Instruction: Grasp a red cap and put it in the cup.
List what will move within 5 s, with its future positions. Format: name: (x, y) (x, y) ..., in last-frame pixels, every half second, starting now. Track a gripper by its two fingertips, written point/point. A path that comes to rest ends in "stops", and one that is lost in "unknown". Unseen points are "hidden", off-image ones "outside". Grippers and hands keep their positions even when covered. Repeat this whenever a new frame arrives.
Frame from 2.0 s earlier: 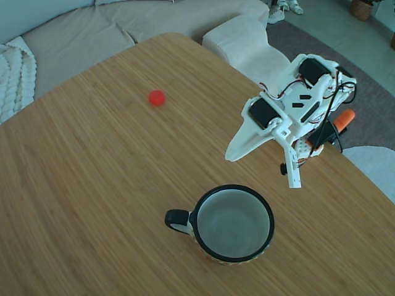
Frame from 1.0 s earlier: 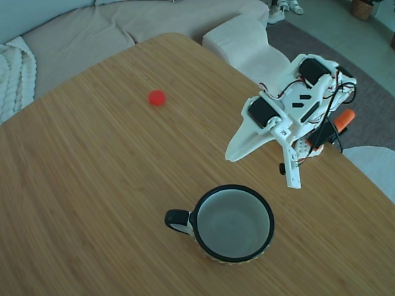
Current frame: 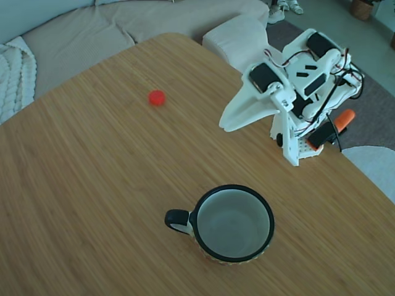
gripper: (224, 130)/(223, 130) (184, 77)/(182, 76) (163, 52)/(162, 50) (165, 55)/(164, 54) (187, 70)/(152, 59) (185, 70)/(148, 58) (172, 68)/(133, 57) (171, 76)/(134, 67) (177, 86)/(141, 82) (173, 95)/(135, 94) (175, 100)/(138, 100)

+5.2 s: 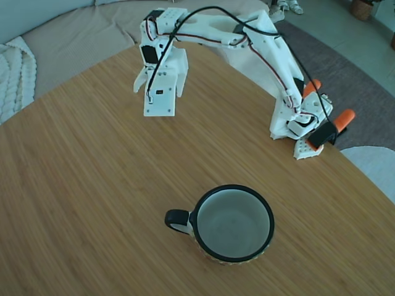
gripper: (173, 95)/(137, 93) (174, 92)/(138, 90) (174, 93)/(137, 92) (176, 98)/(140, 98) (176, 98)/(140, 98) (173, 100)/(148, 99) (171, 100)/(156, 99) (168, 99)/(157, 98) (165, 97)/(154, 96) (155, 92)/(142, 91) (142, 105)/(126, 103)

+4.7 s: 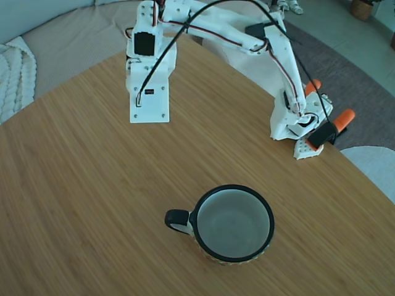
red cap: hidden (138, 111) (173, 140) (207, 169) (225, 187) (243, 203) (242, 208) (241, 210) (240, 212) (226, 235) (226, 234)
gripper: (148, 96)/(134, 95) (145, 118)/(128, 116) (189, 159)/(171, 161) (227, 174)/(213, 180) (229, 186)/(216, 194) (251, 203)/(240, 214) (248, 209)/(237, 220) (247, 210)/(236, 221) (247, 211)/(234, 224) (242, 206)/(208, 237) (225, 187)/(184, 210)

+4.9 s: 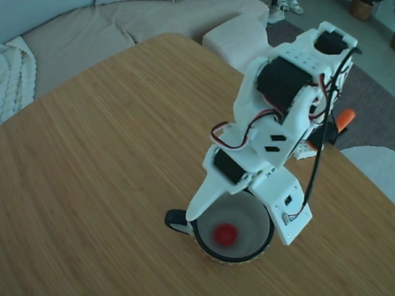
gripper: (230, 194)/(191, 220) (206, 154)/(155, 164) (220, 153)/(171, 164) (244, 134)/(203, 135) (256, 131)/(220, 134) (243, 147)/(207, 150) (243, 153)/(211, 156) (240, 152)/(235, 153) (240, 156)/(238, 156) (238, 163)/(235, 163) (242, 168)/(239, 169)

